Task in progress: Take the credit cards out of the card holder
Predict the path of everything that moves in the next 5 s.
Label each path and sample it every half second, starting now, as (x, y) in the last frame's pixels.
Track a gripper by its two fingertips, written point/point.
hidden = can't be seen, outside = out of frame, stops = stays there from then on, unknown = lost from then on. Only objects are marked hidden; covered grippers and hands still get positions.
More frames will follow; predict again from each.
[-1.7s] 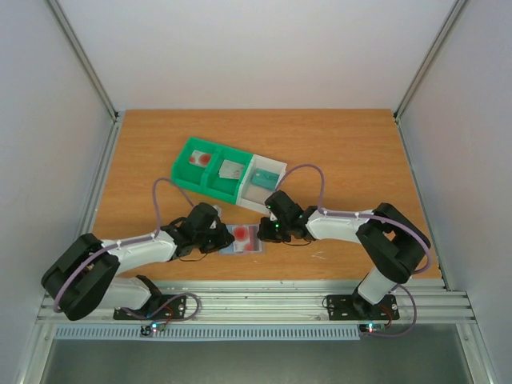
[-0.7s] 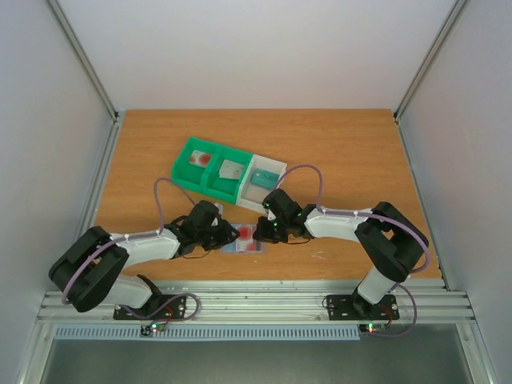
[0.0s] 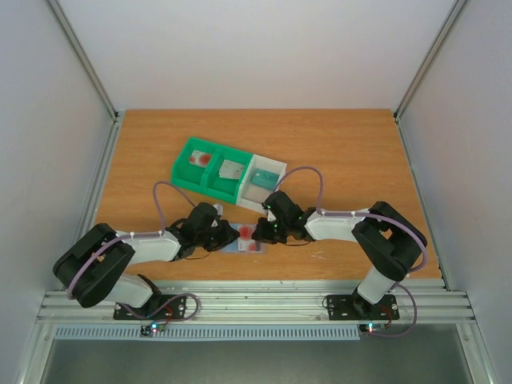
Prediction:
white card with red circles: (247, 238) (247, 238) (247, 238) (247, 238) (249, 238) (233, 234) (230, 240) (237, 251) (241, 259) stops
robot's left gripper: (239, 235)/(240, 235) (239, 234)/(239, 234) (236, 234)/(236, 234) (240, 234)/(241, 233) (241, 232)/(241, 232) (227, 229)/(227, 229) (225, 234)/(225, 234) (234, 248)/(234, 248) (237, 251)/(237, 251) stops
robot's right gripper: (252, 235)/(253, 235) (252, 236)/(253, 235) (252, 235)/(253, 235) (252, 235)/(253, 235) (252, 235)/(253, 235) (257, 232)/(259, 231) (254, 222)/(258, 215) (246, 240)/(247, 233) (244, 243)/(244, 241) stops

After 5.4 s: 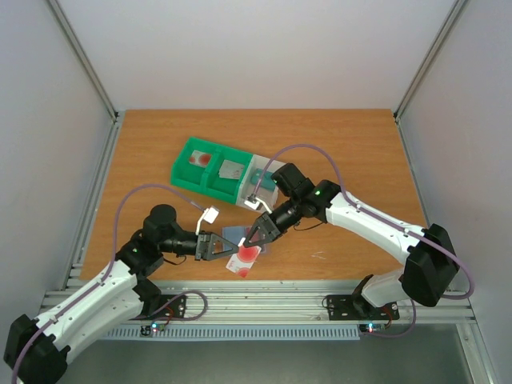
white card with red circles: (244, 258) (239, 241) (235, 209) (233, 193) (234, 189) (238, 197) (234, 197) (216, 176) (199, 157) (194, 150) (197, 152)
robot's left gripper: (239, 249)/(239, 249) (227, 226)/(231, 228) (211, 214)/(215, 212) (220, 203)/(222, 199) (221, 196)/(221, 196) (223, 202)/(223, 202) (220, 200)/(220, 200) (210, 184)/(210, 184) (186, 158)/(186, 158) (186, 141)/(186, 141) (192, 147)/(192, 147)
robot's right gripper: (244, 244)/(244, 244) (240, 231)/(240, 231) (241, 195)/(241, 195) (243, 184)/(243, 184) (244, 184)/(244, 184) (245, 200)/(254, 199) (262, 213)/(278, 200) (278, 222)/(297, 205) (281, 223)/(301, 205) (280, 218)/(302, 199) (276, 210)/(298, 191)

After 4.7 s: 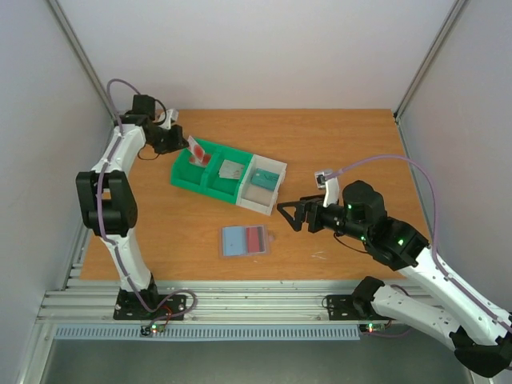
robot's left gripper: (189, 145)/(189, 145) (194, 149)/(194, 149) (196, 150)/(197, 150) (194, 149)/(199, 147) (193, 144)/(201, 141) (194, 159)/(207, 155) (211, 199)/(222, 197) (215, 222)/(224, 220) (218, 231)/(226, 227) (221, 236)/(226, 234) (222, 239)/(226, 238)
robot's right gripper: (277, 212)/(299, 192) (277, 208)/(300, 189) (273, 203)/(297, 183) (273, 201)/(298, 183) (290, 195)/(321, 186) (282, 214)/(303, 204) (268, 237)/(279, 231) (253, 246)/(264, 240) stops

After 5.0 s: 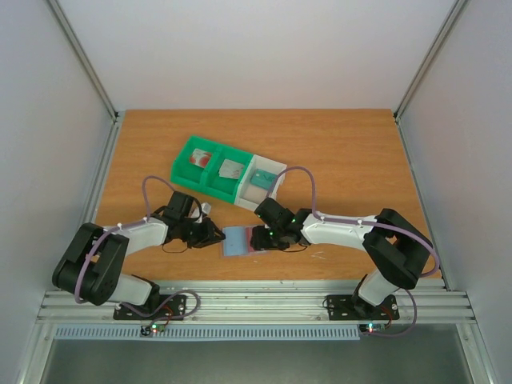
white card with red circles: (254, 239) (255, 238) (254, 237) (248, 237) (243, 241) (242, 241) (242, 241) (244, 239) (254, 230) (247, 219) (236, 217)
robot's left gripper: (222, 239)/(226, 237) (227, 240)/(230, 238) (228, 240)/(231, 239) (227, 242)/(231, 240) (224, 236)/(228, 235) (231, 235)/(231, 235) (232, 238)/(232, 238) (231, 238)/(231, 238) (229, 236)/(232, 234) (227, 217)/(232, 213) (229, 214)/(231, 211)
robot's right gripper: (250, 245)/(263, 239) (250, 244)/(262, 238) (246, 241)/(258, 235) (235, 238)/(246, 233) (243, 238)/(250, 235) (248, 234)/(252, 233) (247, 236)/(251, 234) (248, 234)/(248, 234) (259, 225)/(259, 225) (256, 214)/(256, 214) (244, 213)/(244, 213)

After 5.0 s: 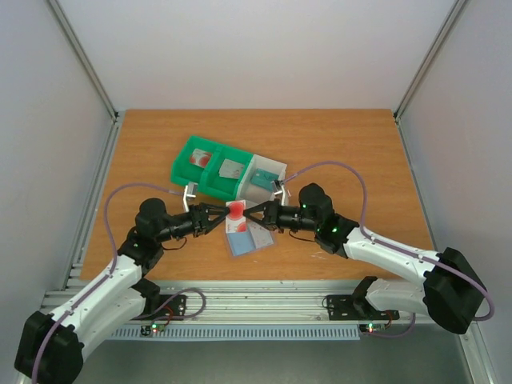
white card with red circles: (235, 217) (233, 219) (233, 227) (231, 239) (229, 244) (228, 241) (230, 216) (230, 186) (224, 178) (219, 178) (219, 180)
robot's left gripper: (229, 214)/(230, 211) (229, 211)/(229, 211) (230, 217)/(230, 217) (230, 230)/(230, 230) (229, 235)/(229, 235) (226, 234)/(227, 235) (206, 213)/(212, 214) (202, 211)/(208, 208) (204, 200)/(206, 196) (205, 188)/(206, 186) (206, 186)/(206, 186)
robot's right gripper: (243, 213)/(243, 213) (241, 216)/(241, 216) (245, 212)/(249, 207) (244, 226)/(247, 216) (237, 234)/(238, 230) (236, 234)/(236, 234) (239, 214)/(239, 214) (243, 186)/(243, 186) (238, 178)/(238, 178) (232, 178)/(232, 178) (232, 183)/(233, 183)

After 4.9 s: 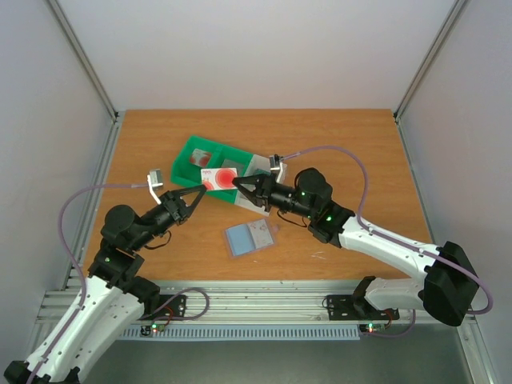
white card with red circles: (219, 179) (222, 183) (215, 180) (200, 172) (192, 160) (194, 155) (197, 154) (200, 151) (201, 153) (200, 157) (200, 158)
robot's left gripper: (206, 186)/(206, 186) (209, 191)/(209, 191) (208, 185)/(208, 185) (192, 177)/(192, 177) (181, 156)/(181, 156) (185, 152)/(185, 152) (188, 151)/(188, 151) (194, 150)/(194, 150) (193, 147)/(196, 146) (190, 148)/(198, 145) (186, 157)/(198, 152)
robot's right gripper: (232, 182)/(233, 182) (242, 199)/(253, 192) (259, 220)/(278, 204) (266, 232)/(284, 211) (268, 235)/(285, 214) (265, 233)/(283, 212) (260, 230)/(280, 212) (258, 229)/(278, 211) (259, 226)/(279, 208) (262, 225)/(283, 208) (269, 224)/(293, 209)

